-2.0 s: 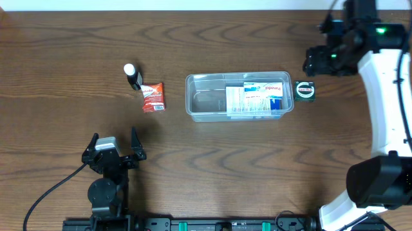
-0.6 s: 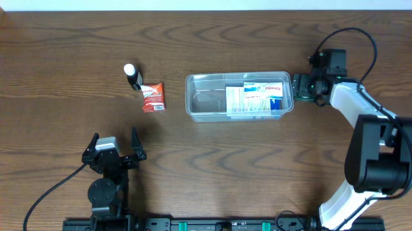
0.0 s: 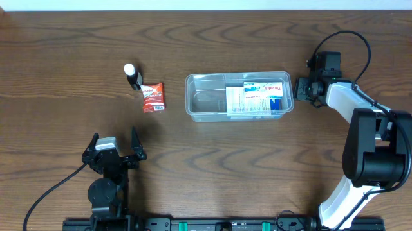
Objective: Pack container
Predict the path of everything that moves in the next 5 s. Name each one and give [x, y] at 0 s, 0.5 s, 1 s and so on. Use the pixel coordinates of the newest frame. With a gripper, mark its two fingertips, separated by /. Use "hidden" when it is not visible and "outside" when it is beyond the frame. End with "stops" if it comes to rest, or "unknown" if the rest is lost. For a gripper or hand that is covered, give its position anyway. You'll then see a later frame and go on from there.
robot's right gripper: [297, 89]/[314, 91] [307, 84]/[325, 86] [282, 71]/[302, 70] [249, 87]/[268, 84] [240, 94]/[258, 91] [234, 98]/[251, 95] [227, 102]/[244, 98] [226, 102]/[243, 99] [226, 103]/[246, 100] [229, 105]/[248, 102] [233, 104]/[255, 101]

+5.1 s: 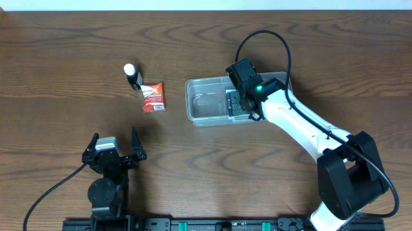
robot's left gripper: [98, 133]/[133, 128] [98, 133]/[133, 128] [98, 133]/[133, 128] [98, 133]/[133, 128] [98, 133]/[133, 128] [98, 133]/[133, 128] [105, 124]/[140, 123] [128, 83]/[158, 83] [135, 84]/[164, 83] [133, 88]/[162, 86] [132, 90]/[164, 88]
robot's right gripper: [233, 105]/[256, 101] [233, 104]/[255, 101] [241, 87]/[266, 83] [316, 66]/[351, 72] [335, 68]/[370, 76] stops

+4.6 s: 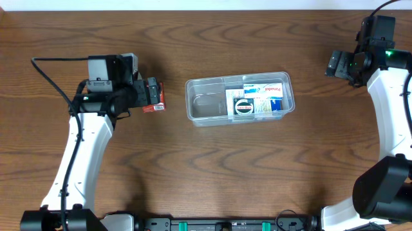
red medicine packet: [153, 98] [153, 98] [153, 98] [153, 98] [153, 98] [152, 99] [155, 93] [174, 83] [208, 77] hidden hidden
robot's left gripper: [130, 90]/[159, 87] [130, 89]/[162, 87] [136, 90]/[165, 88] [138, 95]/[166, 92] [140, 98]/[163, 96] [142, 98]/[160, 97] [143, 93]/[162, 91] [167, 87]/[185, 85] [201, 76]/[220, 76] [209, 89]/[227, 89] [203, 90]/[220, 90]

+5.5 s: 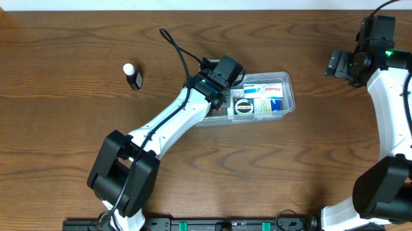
robot's left gripper: [204, 94]/[220, 94] [206, 93]/[223, 92] [208, 98]/[225, 98] [209, 98]/[225, 98] [209, 98]/[225, 97] [209, 97]/[225, 96] [208, 102]/[224, 101] [206, 102]/[227, 101] [210, 102]/[231, 101] [211, 102]/[231, 101] [194, 81]/[217, 79]

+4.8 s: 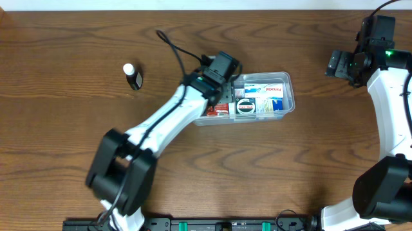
robot's left gripper: [206, 92]/[228, 91] [149, 64]/[179, 57] [110, 61]/[141, 51] [115, 70]/[145, 65] [121, 71]/[143, 69] [119, 71]/[137, 69] [121, 69]/[135, 68] [124, 67]/[134, 66] [120, 68]/[138, 66] [121, 69]/[139, 67] [125, 69]/[135, 68]

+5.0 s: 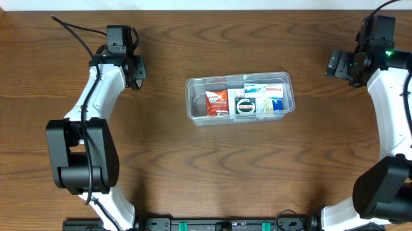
dark bottle with white cap: [133, 77] [133, 77] [146, 73] [159, 69] [191, 77] [202, 83] hidden hidden hidden hidden hidden
robot's left gripper: [125, 69]/[135, 68] [126, 69]/[134, 68] [119, 61]/[127, 60] [148, 61]/[156, 59] [183, 70]/[192, 68] [196, 75]/[205, 74] [197, 83]/[206, 82] [193, 87]/[201, 85] [191, 86]/[199, 84] [193, 90]/[200, 88] [193, 92]/[200, 90]

